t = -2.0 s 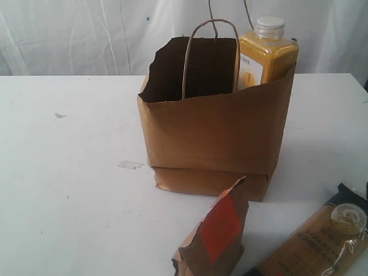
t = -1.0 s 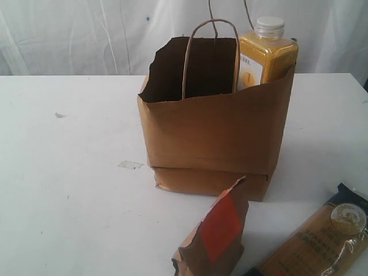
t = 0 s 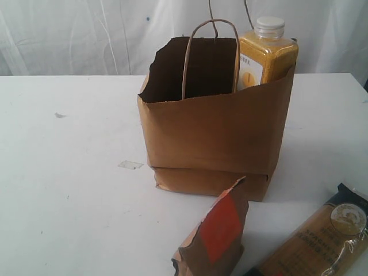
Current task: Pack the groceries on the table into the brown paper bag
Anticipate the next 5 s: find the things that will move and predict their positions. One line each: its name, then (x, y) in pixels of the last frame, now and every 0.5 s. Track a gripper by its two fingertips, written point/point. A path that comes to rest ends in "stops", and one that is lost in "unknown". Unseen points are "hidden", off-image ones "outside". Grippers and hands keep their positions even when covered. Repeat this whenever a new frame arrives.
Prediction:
robot's left gripper: outside outside outside outside outside (19, 186)/(22, 188) (83, 162)/(107, 171) (142, 148)/(171, 166) (198, 151)/(231, 175) (199, 109)/(235, 132) (209, 153)/(248, 183)

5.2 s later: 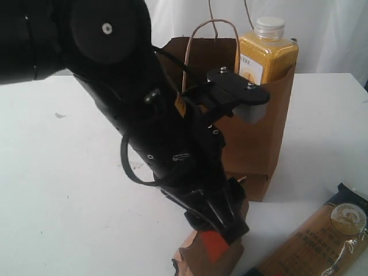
brown pouch with red label: (214, 235) (210, 233) (184, 224) (126, 128) (84, 28) (166, 10) (179, 35) (177, 57) (176, 64) (192, 79) (205, 95)
robot's left gripper: (218, 153)/(258, 184) (215, 172)/(249, 204) (204, 177)/(217, 191) (123, 74)/(138, 85) outside outside outside (176, 9)/(187, 12) (165, 19)/(194, 28) (146, 2)/(181, 12) outside

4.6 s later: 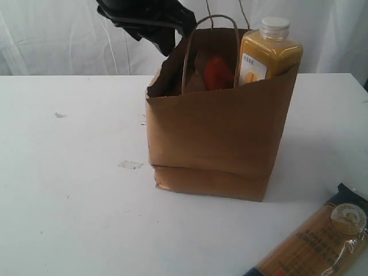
robot's left gripper: outside/(180, 8) outside outside outside outside (28, 186)/(30, 186) (27, 183)/(28, 184) (22, 206)/(23, 207) outside outside outside

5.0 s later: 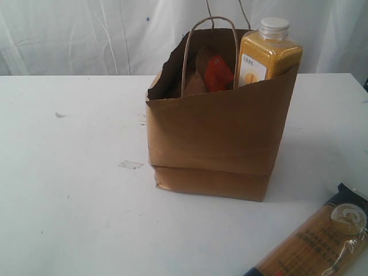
spaghetti packet: (315, 246) (315, 246) (315, 246) (315, 246) (315, 246) (315, 246) (315, 246) (319, 247) (347, 240) (359, 237) (357, 238)
robot's right gripper: outside outside outside outside outside (327, 189)/outside (334, 181)/outside (321, 213)/outside (323, 203)/(348, 196) (324, 208)/(366, 195) (317, 210)/(359, 202)

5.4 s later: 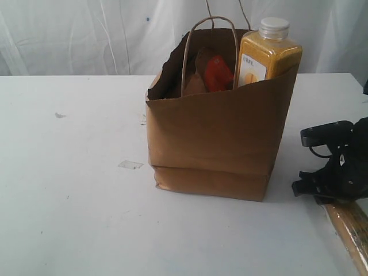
brown pouch with red label: (205, 95) (205, 95) (205, 95) (205, 95) (205, 95) (205, 95) (205, 96) hidden hidden (201, 112) (201, 109)
spaghetti packet: (354, 236) (350, 181) (338, 91) (316, 18) (282, 0) (236, 4) (235, 24) (220, 57) (212, 97) (217, 90) (229, 84)
robot's right gripper: (318, 206)/(341, 202) (338, 128)/(359, 126) outside outside outside outside outside outside (198, 35)/(216, 33) (216, 22)/(234, 22) (228, 18)/(247, 19)

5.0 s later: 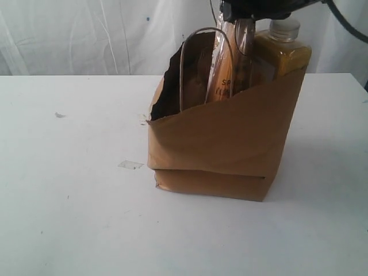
brown pouch with red label: (201, 109) (198, 124) (198, 123) (198, 127) (195, 130) stops
spaghetti packet: (229, 84) (225, 96) (224, 91) (223, 93) (220, 95) stops
robot's right gripper: (228, 18)/(247, 19) (222, 36)/(241, 36) (222, 19)/(241, 19) (215, 28)/(260, 21) (222, 12)/(269, 6) outside outside (363, 110)/(363, 110) (361, 209)/(361, 209) (358, 227)/(358, 227) outside

